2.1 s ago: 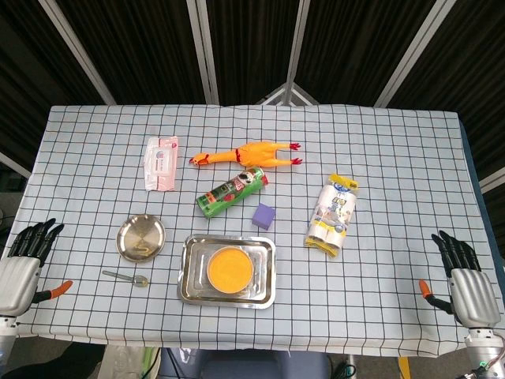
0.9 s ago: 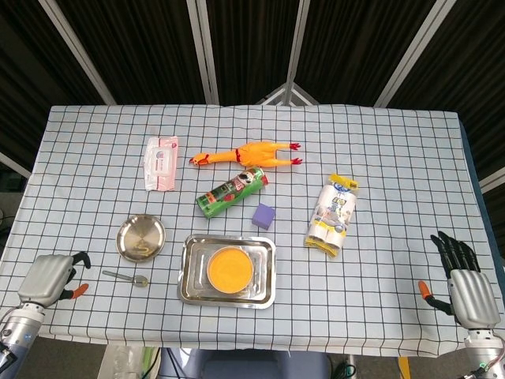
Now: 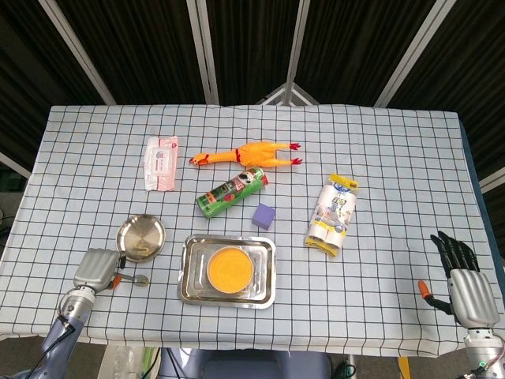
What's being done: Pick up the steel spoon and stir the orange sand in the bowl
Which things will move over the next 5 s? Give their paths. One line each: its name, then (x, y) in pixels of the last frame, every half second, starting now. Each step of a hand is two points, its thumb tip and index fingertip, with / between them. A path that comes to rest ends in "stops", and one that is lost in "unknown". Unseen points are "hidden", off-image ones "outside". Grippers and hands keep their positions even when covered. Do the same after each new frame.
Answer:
steel spoon: (129, 278) (130, 279) (131, 279) (131, 279) (132, 277) (145, 266) (174, 253) (214, 258) (226, 264) stops
left robot hand: (120, 276)/(122, 267) (121, 277)/(123, 269) (122, 280)/(123, 270) (122, 279)/(123, 271) (122, 277)/(124, 272) (136, 265)/(137, 259) (163, 251)/(165, 245) (203, 253)/(206, 247) (217, 255)/(221, 250) (214, 253)/(219, 248) (211, 251)/(216, 246)

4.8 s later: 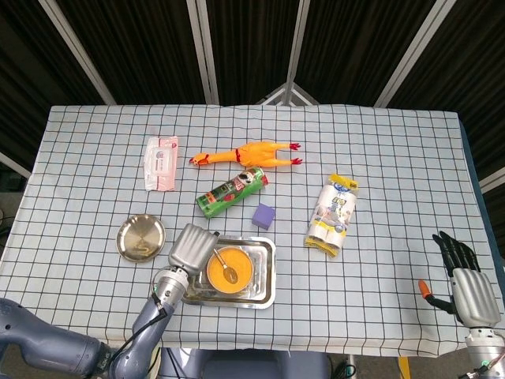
robot's left hand: (205, 258) (210, 250) (214, 249) (215, 251) (215, 250) (215, 250) (216, 251) (216, 252) (216, 251) (216, 251) (214, 246)

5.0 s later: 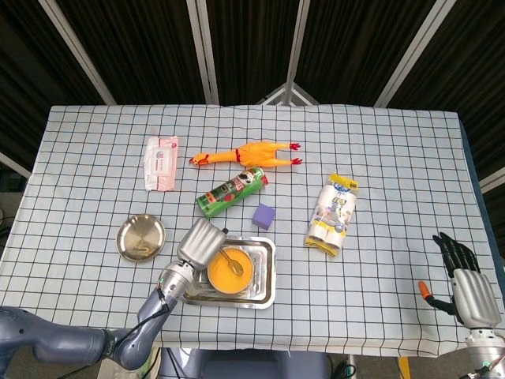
steel spoon: (229, 260) (223, 254) (224, 253) (229, 252) (229, 252) (230, 255) (226, 257) (223, 250) (229, 251) (234, 257) (227, 258)
left robot hand: (215, 250)/(221, 246) (212, 246)/(218, 242) (214, 235)/(225, 237) (216, 234)/(228, 234) (217, 234)/(229, 234) (218, 238)/(228, 238) (213, 240)/(223, 240) (210, 233)/(221, 233) (217, 231)/(229, 232) (223, 238)/(234, 240) (215, 241)/(226, 241)

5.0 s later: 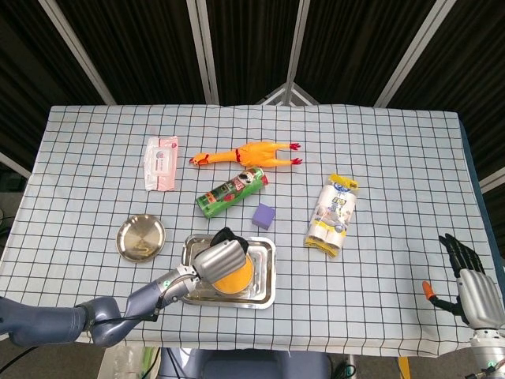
steel spoon: (227, 258) (229, 261) (231, 260) (229, 254) (231, 259) (232, 261) (226, 253) (223, 248) (227, 252) (232, 259) (233, 263)
left robot hand: (215, 241)/(226, 241) (216, 244)/(227, 244) (218, 243)/(229, 243) (215, 236)/(226, 236) (217, 241)/(227, 241) (218, 244)/(229, 244) (211, 235)/(222, 235) (210, 229)/(220, 230) (218, 230)/(227, 233) (224, 239)/(232, 241) (224, 243)/(233, 245)

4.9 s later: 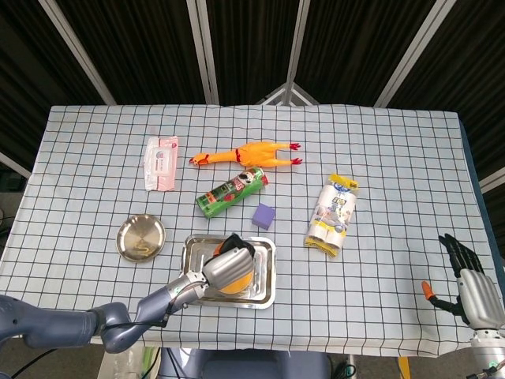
steel spoon: (234, 263) (230, 262) (226, 257) (226, 256) (226, 259) (232, 264) (230, 252) (206, 234) (156, 224) (130, 235) (133, 236)
left robot hand: (225, 243)/(234, 245) (221, 242)/(230, 244) (222, 234)/(225, 241) (225, 233)/(224, 244) (227, 236)/(222, 252) (235, 242)/(230, 261) (227, 231)/(228, 243) (198, 219)/(203, 222) (142, 220)/(146, 213) (112, 235)/(115, 227) (114, 241)/(117, 232)

